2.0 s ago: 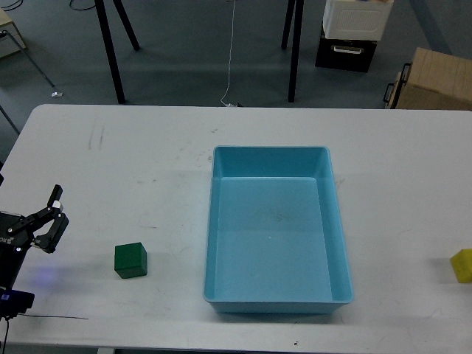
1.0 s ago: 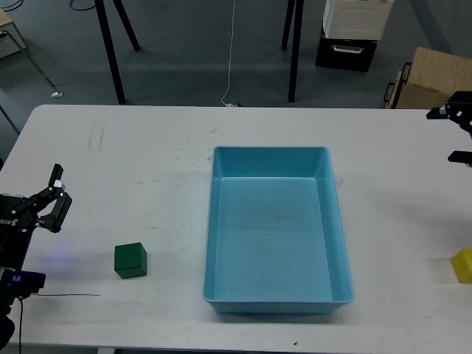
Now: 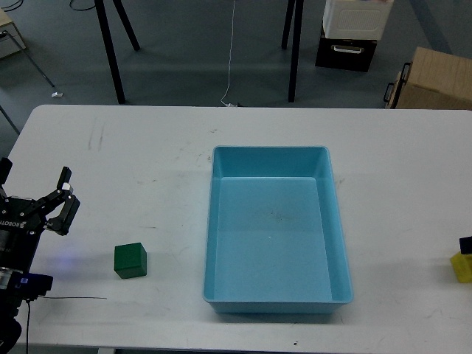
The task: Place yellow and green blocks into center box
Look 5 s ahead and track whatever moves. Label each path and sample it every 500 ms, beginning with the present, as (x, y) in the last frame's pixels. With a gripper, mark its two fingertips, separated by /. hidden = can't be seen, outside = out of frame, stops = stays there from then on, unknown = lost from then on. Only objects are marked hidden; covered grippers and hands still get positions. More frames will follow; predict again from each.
yellow block: (466, 265) (466, 265) (462, 257) (369, 153) (320, 185) (276, 228) (267, 237) stops
left gripper: (6, 159)/(67, 168) (16, 161)/(75, 171) (20, 163)/(78, 172) (23, 165)/(82, 174) (27, 168)/(85, 176) (31, 171)/(89, 178) (36, 163)/(94, 172) (62, 149)/(119, 163) (60, 146)/(118, 160) (62, 142)/(119, 156) (45, 137)/(106, 143)
right gripper: (467, 243)/(462, 246) (449, 256)/(446, 263) (448, 251)/(450, 259) (353, 151)/(354, 159) (301, 174)/(301, 181) (253, 208)/(252, 214) (259, 150)/(256, 157) (398, 0)/(383, 18) outside outside outside

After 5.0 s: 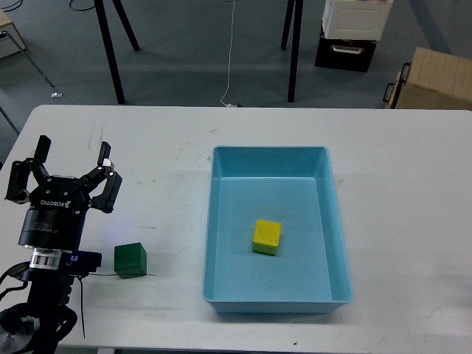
green block: (131, 260) (131, 260) (131, 260) (131, 260) (131, 260) (131, 260) (131, 260) (131, 260) (128, 260) (143, 238) (209, 168)
left gripper: (45, 137)/(105, 143) (15, 125)/(72, 118) (42, 21)/(75, 20) (176, 21)/(181, 86) (235, 159)/(236, 169) (159, 212)/(159, 221) (143, 227)/(141, 235) (146, 235)/(145, 243) (148, 243)/(147, 250) (160, 230)/(157, 235) (226, 157)/(221, 159)

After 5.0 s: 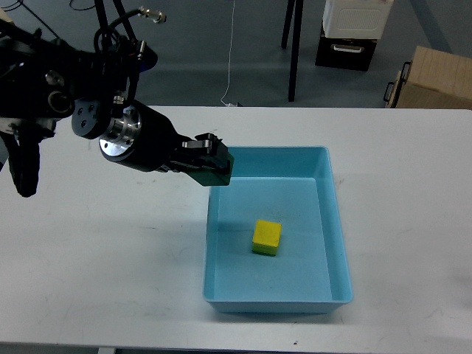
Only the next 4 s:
green block: (210, 167) (287, 190) (266, 214) (306, 257) (314, 269) stops
left gripper: (227, 156)/(223, 157) (310, 185)/(309, 189) (286, 207)/(284, 209) (295, 205)/(295, 213) (335, 83)/(304, 117) (186, 11)/(204, 19) (97, 44)/(143, 46) (65, 130)/(121, 135) (46, 206)/(110, 214)
right gripper: outside outside outside outside outside (471, 200)/(471, 184) (470, 206)/(471, 192) (469, 224)/(471, 210) (470, 237)/(471, 224)

